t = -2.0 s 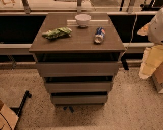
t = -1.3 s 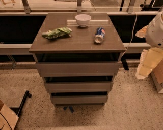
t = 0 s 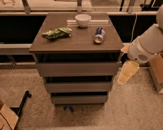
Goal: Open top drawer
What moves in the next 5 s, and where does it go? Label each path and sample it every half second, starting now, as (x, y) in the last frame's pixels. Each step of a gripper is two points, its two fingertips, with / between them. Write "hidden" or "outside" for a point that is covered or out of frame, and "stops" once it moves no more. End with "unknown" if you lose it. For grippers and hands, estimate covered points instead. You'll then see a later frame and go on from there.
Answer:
robot gripper: (121, 50)/(119, 83) (117, 54)/(115, 85) (117, 57)/(115, 88) (110, 58)/(107, 87) (105, 57)/(102, 84) (106, 58)/(102, 84) (105, 56)/(100, 82) (105, 56)/(101, 80) (105, 57)/(100, 79) (106, 58)/(100, 78) (105, 59)/(99, 79)

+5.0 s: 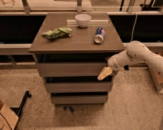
gray top drawer: (78, 65) (78, 65) (78, 66) (78, 67) (78, 68) (78, 68) (78, 69) (78, 69) (78, 71) (78, 72) (78, 74)
robot gripper: (105, 59)/(99, 79) (104, 60)/(98, 76) (103, 61)/(99, 71) (101, 63)/(99, 69) (100, 63)/(99, 69) (100, 64)/(99, 71) (101, 65)/(98, 76) (106, 65)/(100, 81) (106, 68)/(101, 81) (105, 71)/(103, 79) (104, 74)/(102, 81)

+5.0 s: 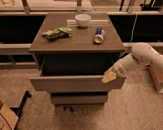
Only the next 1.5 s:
gray top drawer: (78, 74) (78, 76) (78, 78) (78, 80)
robot gripper: (104, 74)/(102, 81) (105, 76)/(103, 89) (107, 79)/(105, 93) (108, 84)/(106, 95)

